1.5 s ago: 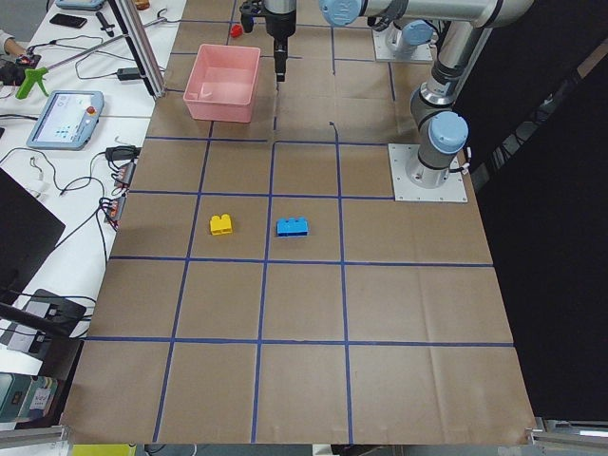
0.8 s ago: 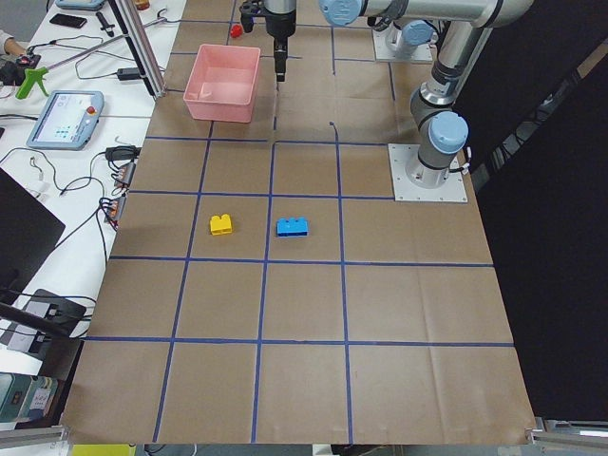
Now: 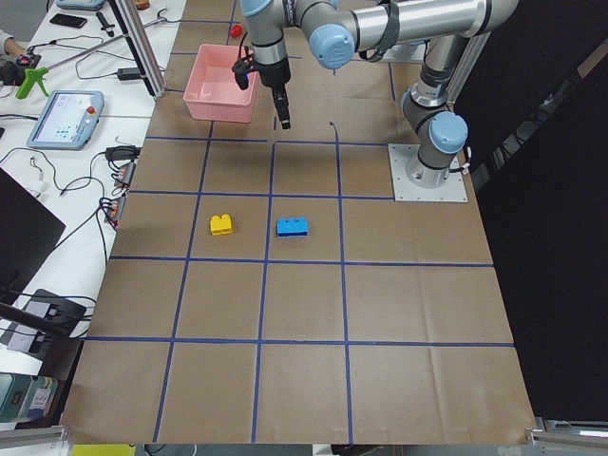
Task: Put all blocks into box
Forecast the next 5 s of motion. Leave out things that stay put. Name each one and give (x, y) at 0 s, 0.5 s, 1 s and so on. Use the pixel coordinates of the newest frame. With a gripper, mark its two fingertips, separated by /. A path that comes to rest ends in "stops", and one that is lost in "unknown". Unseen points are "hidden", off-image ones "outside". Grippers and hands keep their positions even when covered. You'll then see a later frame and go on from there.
blue block: (292, 227) (292, 227) (292, 227) (292, 227) (291, 226) (290, 224) (290, 222) (273, 180) (256, 137) (242, 104) (233, 91)
robot's left gripper: (287, 127)/(283, 107) (284, 179)/(283, 157) (280, 213)/(279, 189) (288, 228)/(288, 205) (290, 238)/(290, 215) (291, 237)/(291, 221) (287, 226)/(288, 211) (256, 172)/(263, 159) (239, 117)/(249, 106) (229, 85)/(242, 78) (211, 77)/(225, 72)
robot's right gripper: outside outside outside outside outside (295, 0)/outside (294, 6)/outside (294, 9)/outside (294, 9)/outside stops

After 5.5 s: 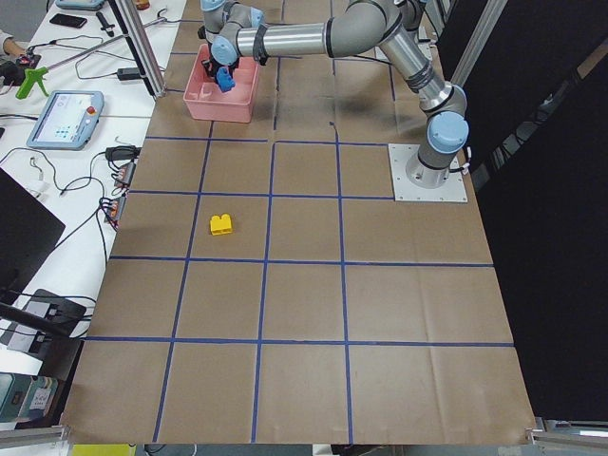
blue block: (223, 79) (226, 85) (228, 90) stops
yellow block: (220, 224) (220, 224) (220, 224) (220, 224) (220, 224) (220, 224) (220, 225) (220, 225) (220, 226) (219, 188) (215, 153)
green block: hidden hidden hidden (245, 17) (244, 37) (243, 67) (242, 77) stops
robot's left gripper: (217, 83)/(231, 78) (217, 80)/(232, 74) (210, 106)/(228, 93) (218, 165)/(231, 146) (219, 209)/(228, 187) (220, 236)/(225, 214) (216, 230)/(218, 209) (219, 236)/(220, 216) (219, 236)/(220, 221) (217, 200)/(220, 187) (212, 123)/(219, 113)
robot's right gripper: outside outside outside (248, 23)/(251, 15) (243, 62)/(245, 54) (235, 64)/(237, 55) (231, 47)/(234, 35) (234, 16)/(234, 3) (243, 12)/outside (245, 22)/(235, 12) (247, 37)/(236, 28)

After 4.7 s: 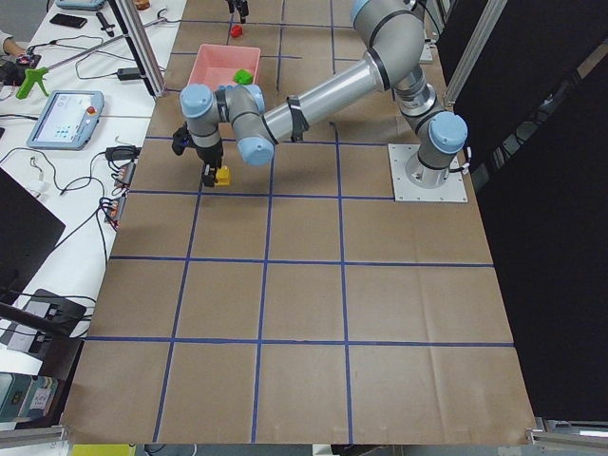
yellow block: (219, 176) (213, 142) (208, 108) (207, 97) stops
red block: (236, 30) hidden hidden hidden hidden (237, 24) (232, 36) (224, 55) (217, 74) (215, 81) (215, 81)
robot's left gripper: (215, 173)/(220, 161) (212, 103)/(220, 94) (220, 78)/(221, 78) (225, 77)/(232, 72) (243, 71)/(259, 56) (270, 65)/(281, 47) (287, 62)/(293, 42) (299, 61)/(304, 41) stops
robot's right gripper: (246, 28)/(235, 18) (247, 39)/(236, 30) (244, 40)/(238, 34) (235, 27)/(231, 23) (237, 10)/(235, 6) (240, 31)/(240, 26) (243, 65)/(245, 60) (239, 70)/(242, 60) (245, 48)/(249, 35) (271, 11)/outside outside

